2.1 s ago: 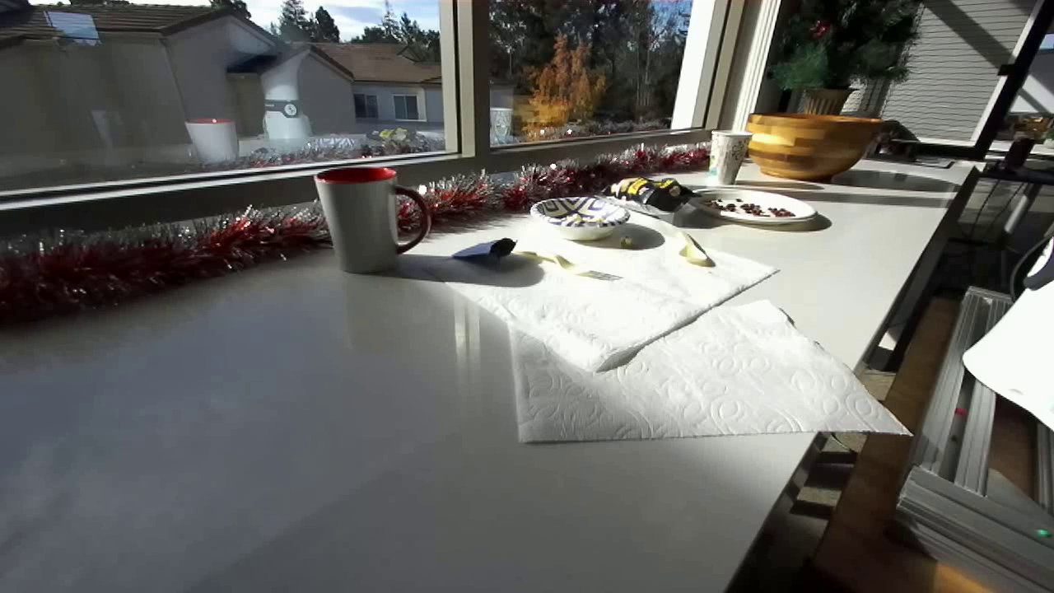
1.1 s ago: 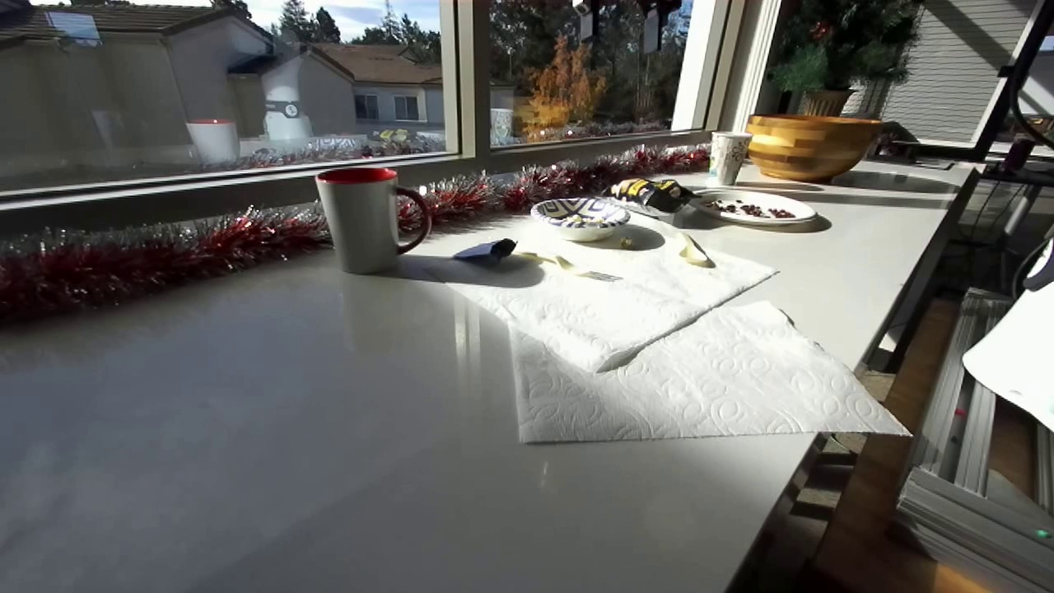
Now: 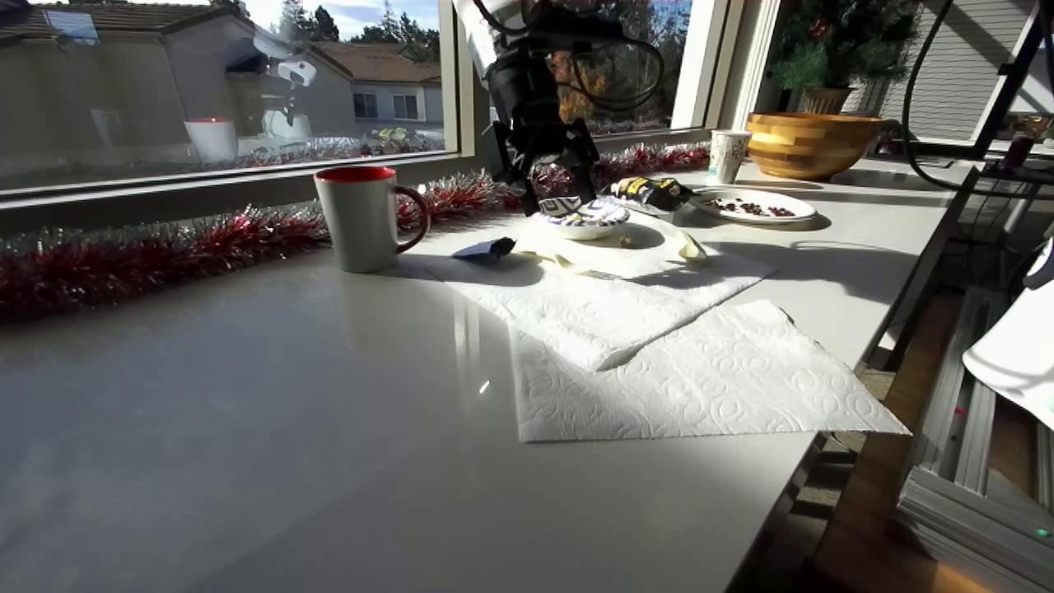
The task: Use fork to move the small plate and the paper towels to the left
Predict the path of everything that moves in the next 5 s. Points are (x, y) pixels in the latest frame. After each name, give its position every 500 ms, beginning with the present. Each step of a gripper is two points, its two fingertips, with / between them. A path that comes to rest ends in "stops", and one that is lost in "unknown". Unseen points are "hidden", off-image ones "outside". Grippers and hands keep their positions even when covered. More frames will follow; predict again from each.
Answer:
plastic fork with yellow tape: (565, 265) (565, 265) (565, 265) (565, 265) (565, 265) (565, 265) (562, 267) (558, 235) (587, 196) (626, 156) (640, 143)
gripper: (591, 201)/(540, 214) (581, 213)/(529, 227) (584, 225)/(535, 238) (583, 236)/(540, 246) (568, 246)/(541, 252) (563, 257)/(547, 261) (558, 259)/(552, 261) (561, 231)/(553, 234) (590, 187)/(581, 190) (634, 143)/(626, 146) (642, 133)/(633, 136)

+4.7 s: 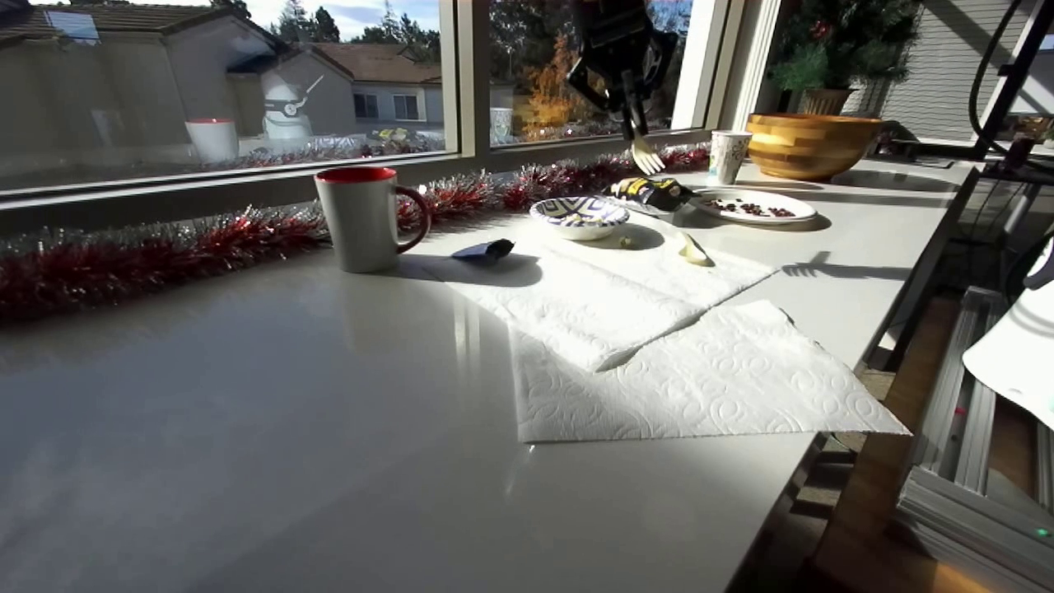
plastic fork with yellow tape: (639, 143) (642, 143) (669, 133) (683, 138) (660, 142) (646, 150) (628, 167) (632, 175) (636, 184) (637, 194) (636, 203)
gripper: (640, 133)/(631, 137) (642, 134)/(633, 137) (671, 132)/(662, 136) (693, 125)/(684, 129) (666, 133)/(658, 137) (643, 146)/(634, 149) (628, 159)/(619, 162) (632, 166)/(624, 169) (635, 174)/(626, 176) (635, 181)/(626, 183) (635, 189)/(626, 190)

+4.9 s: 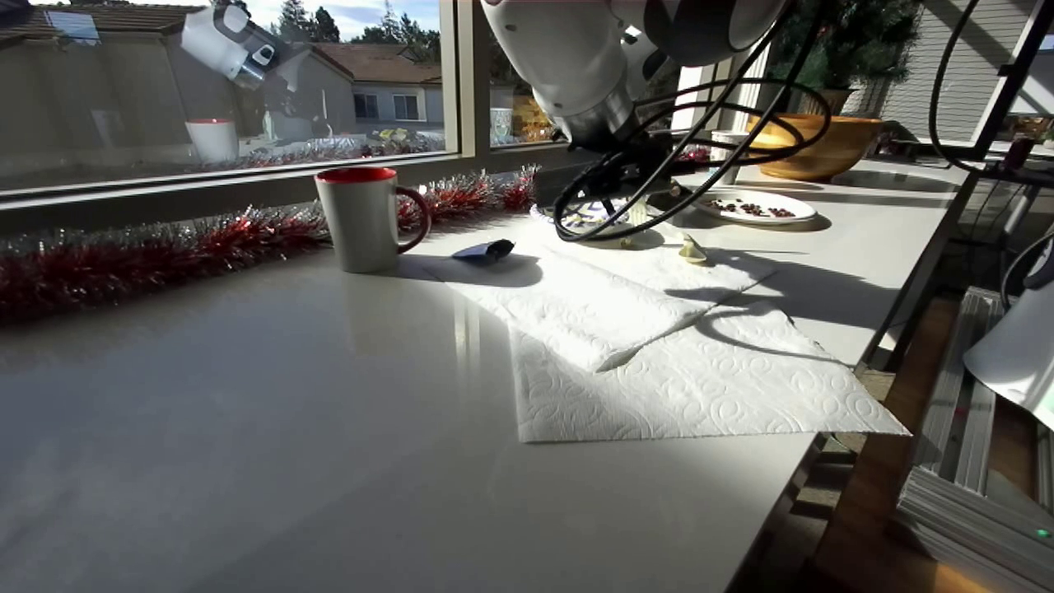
plastic fork with yellow tape: (637, 201) (634, 208) (633, 208) (625, 209) (617, 211) (610, 213) (600, 214) (586, 205) (584, 187) (592, 168) (587, 164)
small patterned paper plate: (580, 217) (580, 217) (579, 217) (572, 218) (561, 219) (552, 219) stops
folded white paper towel: (593, 283) (593, 283) (592, 284) (589, 285) (580, 287) (571, 289) (564, 290) stops
flat embossed white paper towel: (685, 377) (685, 377) (685, 377) (681, 379) (668, 384) (654, 389) (644, 389) stops
utensil with dark blue tape: (484, 252) (484, 252) (484, 252) (480, 252) (470, 254) (460, 256) (452, 257) stops
white utensil with yellow tape: (692, 250) (692, 250) (691, 250) (688, 251) (682, 253) (676, 255) stops
gripper: (634, 187)/(626, 189) (635, 191)/(627, 191) (632, 191)/(623, 192) (623, 194)/(615, 194) (613, 198)/(605, 198) (603, 202)/(595, 202) (595, 199)/(586, 199) (585, 194)/(576, 193) (576, 171)/(567, 169) (606, 142)/(598, 140) (589, 156)/(582, 153)

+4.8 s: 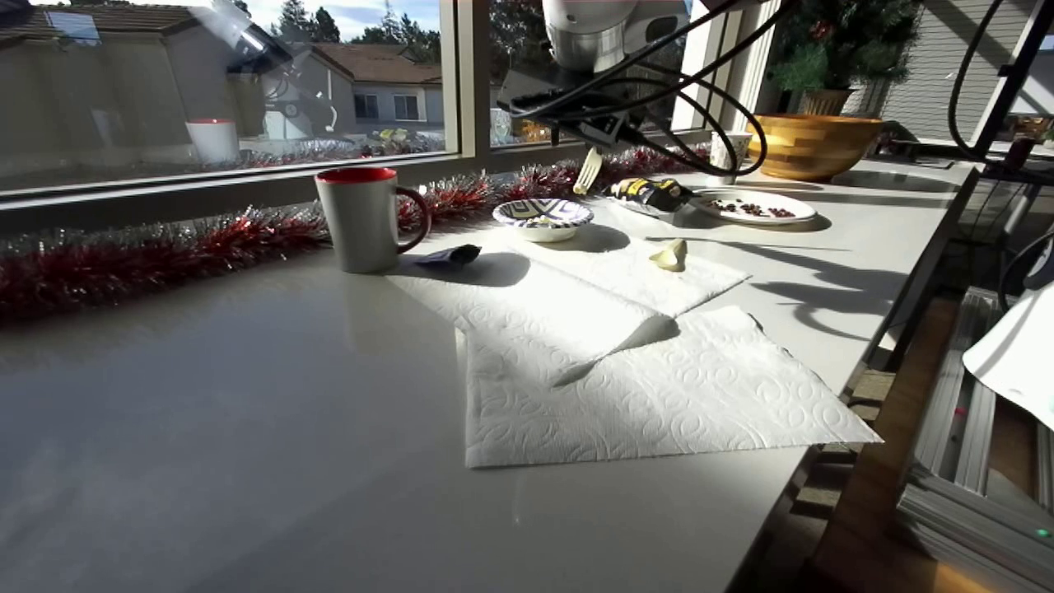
plastic fork with yellow tape: (596, 156) (572, 176) (557, 188) (553, 189) (551, 183) (552, 160) (551, 152) (531, 150) (498, 147) (480, 155) (515, 190)
gripper: (597, 146)/(590, 143) (565, 170)/(559, 167) (553, 184)/(547, 182) (547, 184)/(540, 181) (546, 179)/(540, 176) (550, 130)/(543, 128) (549, 118)/(541, 117) (543, 107)/(535, 106) (495, 107)/(486, 105) (480, 150)/(470, 148) (521, 185)/(512, 185)

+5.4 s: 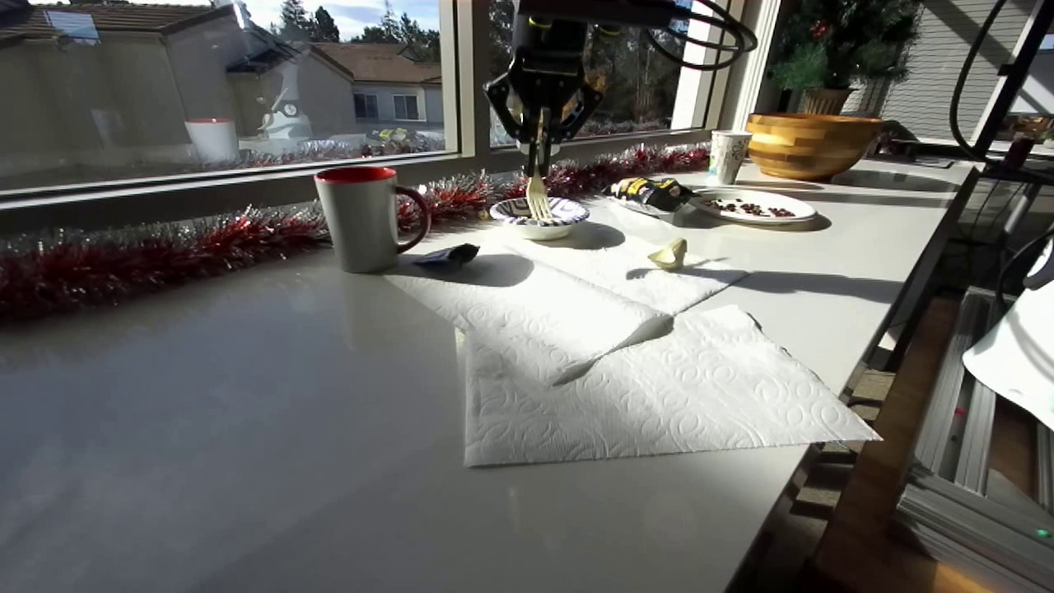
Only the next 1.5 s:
plastic fork with yellow tape: (537, 188) (545, 228) (560, 273) (560, 273)
gripper: (540, 173)/(531, 173) (545, 213)/(535, 213) (557, 240)/(534, 243) (540, 155)/(486, 171)

